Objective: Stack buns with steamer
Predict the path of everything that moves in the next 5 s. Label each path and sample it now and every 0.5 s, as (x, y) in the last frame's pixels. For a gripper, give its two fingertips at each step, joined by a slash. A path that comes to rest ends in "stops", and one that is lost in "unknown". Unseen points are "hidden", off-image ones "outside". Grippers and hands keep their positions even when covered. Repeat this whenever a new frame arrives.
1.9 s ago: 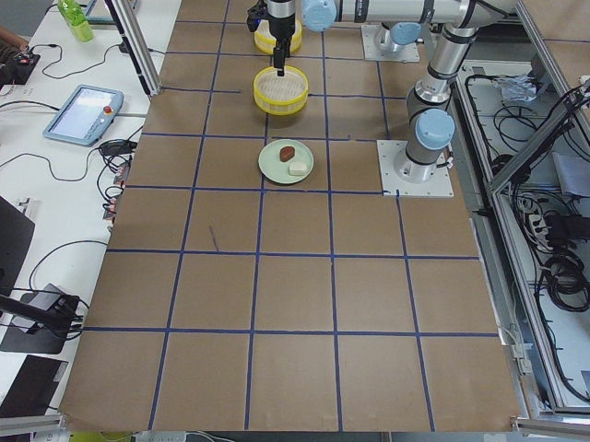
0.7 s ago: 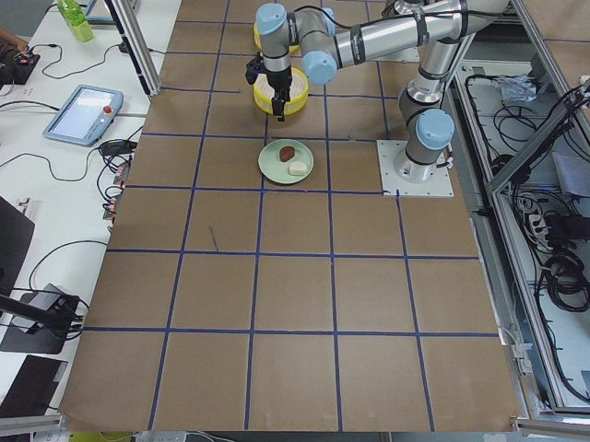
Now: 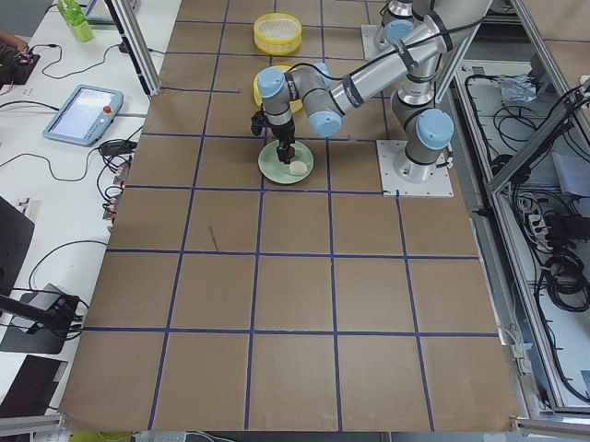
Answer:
white bun: (298, 168) (299, 168) (296, 147) (290, 116) (283, 85) (279, 81) (279, 86) (279, 91) hidden hidden hidden
yellow steamer tier: (277, 34) (277, 34) (277, 34) (277, 34) (276, 30) (273, 28) (269, 32) (266, 36) (265, 43) (266, 51) (272, 64)
right gripper: (286, 163)/(285, 156) (291, 170)/(292, 162) (290, 151)/(291, 144) (287, 119)/(287, 113) (283, 88)/(282, 83) (279, 82)/(278, 77) (279, 85)/(278, 79) (279, 88)/(278, 82) (274, 104)/(273, 98) (268, 125)/(268, 118) (279, 148)/(279, 140)
left gripper: outside (275, 11)/(274, 6) (275, 13)/(274, 9) (275, 17)/(274, 12) (274, 15)/(274, 11) (270, 12)/(270, 9) (268, 16)/(268, 12) (265, 19)/(265, 16) (265, 25)/(265, 21) (267, 32)/(267, 28) (273, 47)/(273, 43)

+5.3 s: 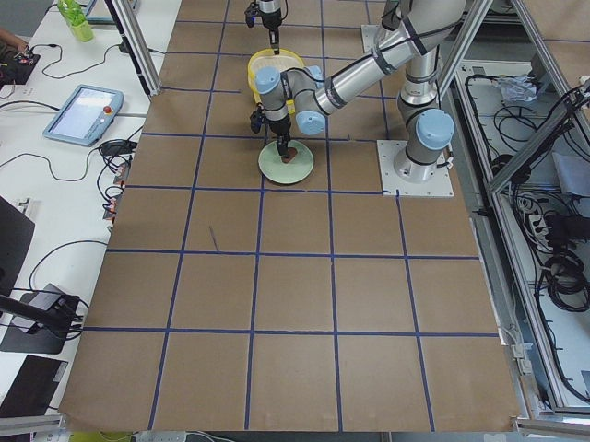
brown bun: (289, 154) (289, 153) (285, 125) (281, 96) (277, 84) (274, 71) (269, 65) (264, 72) stops
right gripper: (285, 159)/(285, 151) (287, 157)/(287, 149) (283, 130)/(283, 123) (278, 101)/(278, 94) (276, 88)/(276, 81) (274, 75)/(274, 68) (272, 67)/(272, 60) (273, 69)/(273, 62) (278, 71)/(277, 65) (283, 74)/(282, 68) (288, 78)/(287, 71)

